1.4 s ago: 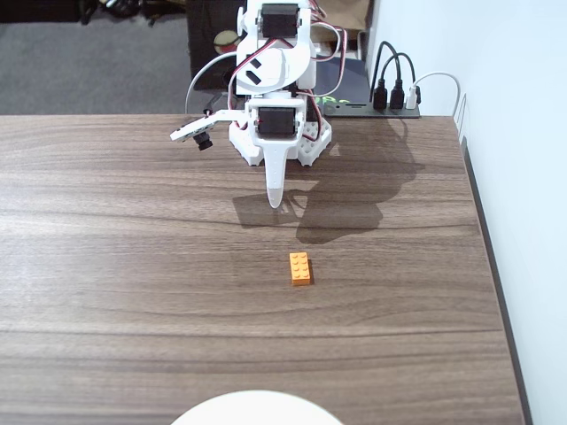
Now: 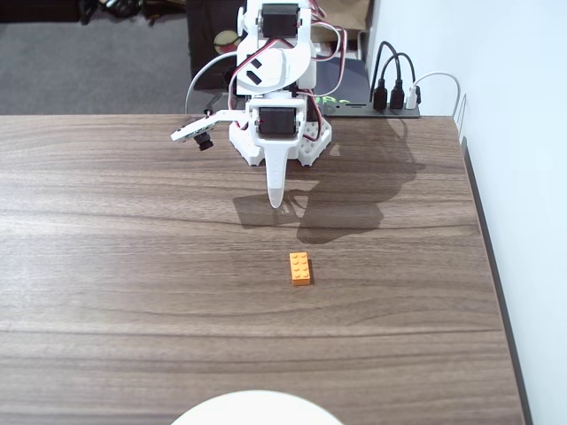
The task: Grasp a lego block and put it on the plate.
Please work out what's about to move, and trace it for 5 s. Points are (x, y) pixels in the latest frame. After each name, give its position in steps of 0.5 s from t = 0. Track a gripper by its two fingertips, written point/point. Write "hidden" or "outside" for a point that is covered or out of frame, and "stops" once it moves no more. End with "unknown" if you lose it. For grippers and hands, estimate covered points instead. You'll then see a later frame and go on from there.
orange lego block: (299, 268) (299, 268) (299, 268) (299, 268) (299, 268) (299, 268) hidden hidden hidden hidden (296, 284)
gripper: (275, 207)/(275, 207) (278, 207)/(278, 207) (276, 216)/(276, 217) (268, 224)/(268, 224) (255, 235)/(255, 235) (269, 249)/(275, 249) (277, 249)/(315, 249) (274, 261)/(310, 261) (272, 270)/(302, 270) (277, 276)/(290, 276) (281, 280)/(292, 280)

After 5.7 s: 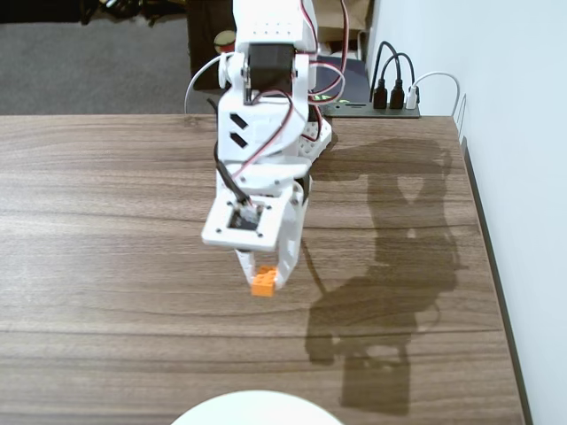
orange lego block: (264, 281) (247, 316) (247, 347) (248, 377) (248, 407) (252, 416) hidden hidden hidden hidden hidden
gripper: (257, 288)/(270, 289) (242, 324)/(255, 326) (246, 358)/(259, 361) (240, 386)/(251, 389) (246, 411)/(257, 417) outside outside (253, 401)/(271, 412) (253, 325)/(254, 325) (267, 272)/(267, 272) (275, 248)/(275, 248)

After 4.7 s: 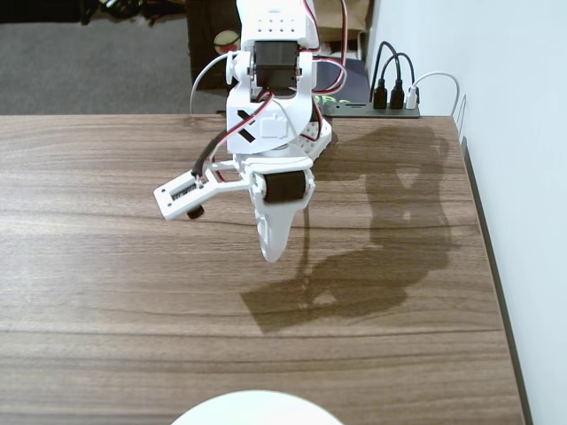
gripper: (271, 262)/(271, 262) (275, 238)/(275, 238) (267, 220)/(267, 220) (265, 216)/(265, 216) (262, 211)/(262, 211) (261, 206)/(261, 206) (261, 206)/(261, 206) (261, 206)/(261, 206) (269, 207)/(269, 207) stops

